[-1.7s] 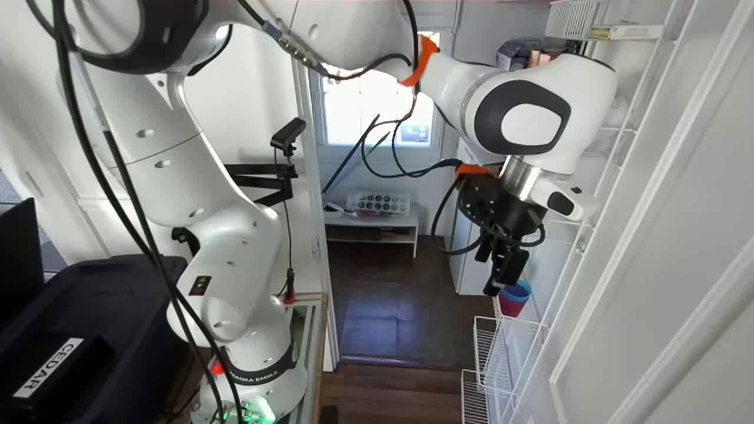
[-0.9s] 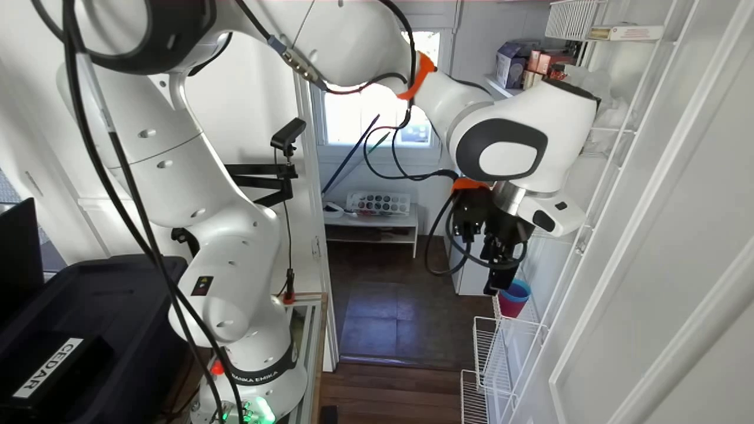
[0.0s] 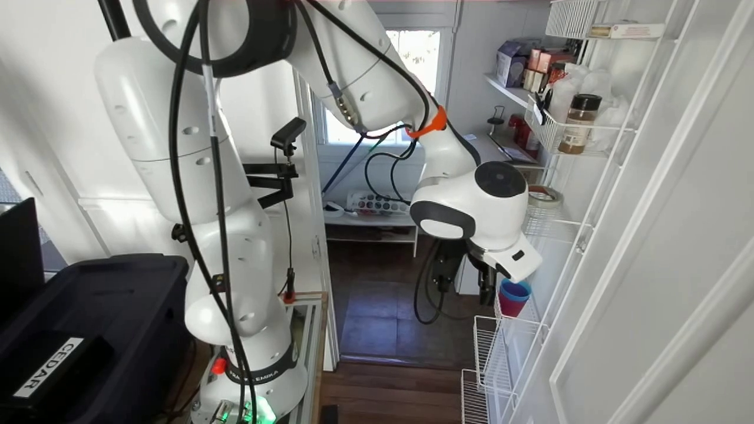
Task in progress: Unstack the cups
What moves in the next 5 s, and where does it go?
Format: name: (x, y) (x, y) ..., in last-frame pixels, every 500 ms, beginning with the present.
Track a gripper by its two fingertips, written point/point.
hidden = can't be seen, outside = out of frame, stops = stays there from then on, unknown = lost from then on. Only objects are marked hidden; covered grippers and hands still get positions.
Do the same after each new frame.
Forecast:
gripper: (485, 300)/(484, 266) (485, 301)/(485, 266) (497, 305)/(497, 271) (504, 311)/(503, 281) (508, 309)/(507, 287) (513, 317)/(512, 285) (515, 316)/(516, 291) (506, 310)/(511, 284) (504, 304)/(507, 292) (508, 300)/(509, 298) (510, 302)/(510, 302)

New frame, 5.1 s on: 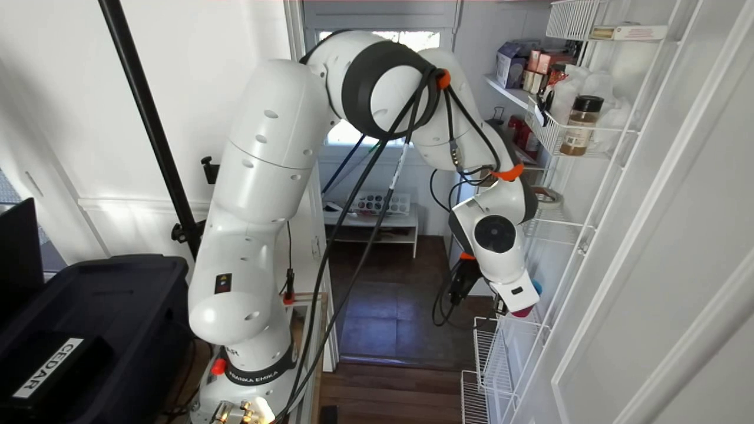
gripper: (509, 303)/(510, 299) (502, 301)/(510, 282) (499, 302)/(511, 274) (504, 307)/(514, 278) (505, 310)/(512, 280) (502, 311)/(509, 281) (493, 323)/(503, 293) (508, 334)/(523, 303) (511, 329)/(531, 300) (513, 313)/(533, 286) (507, 303)/(523, 277)

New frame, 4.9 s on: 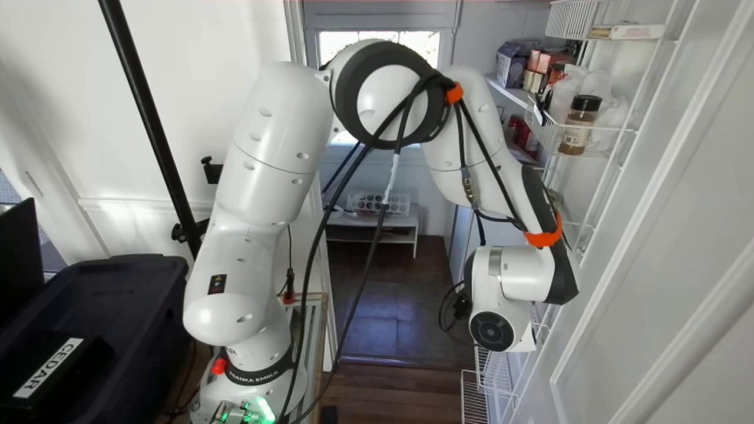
pink cup: hidden hidden hidden hidden hidden hidden (522, 303) (522, 302) hidden (523, 285) hidden
gripper: (511, 305)/(528, 278) (503, 308)/(517, 281) (512, 313)/(525, 285) (517, 313)/(525, 296) (522, 309)/(523, 307) (526, 307)/(527, 305) (526, 316)/(526, 312) (525, 315)/(525, 312) (532, 307)/(532, 306) (535, 284)/(535, 283) (525, 297)/(525, 296)

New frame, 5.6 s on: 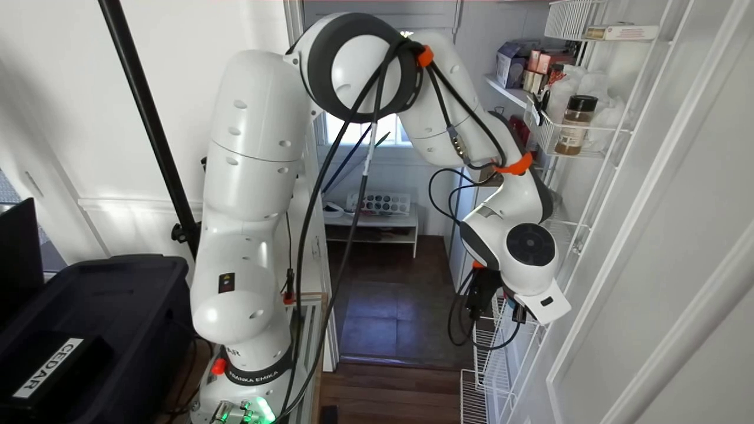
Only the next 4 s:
gripper: (520, 306)/(520, 305) (515, 314)/(515, 313) (516, 315)/(517, 314) (517, 322)/(520, 308) (516, 329)/(522, 299) (514, 331)/(521, 297) (513, 326)/(521, 290) (508, 320)/(516, 281) unknown

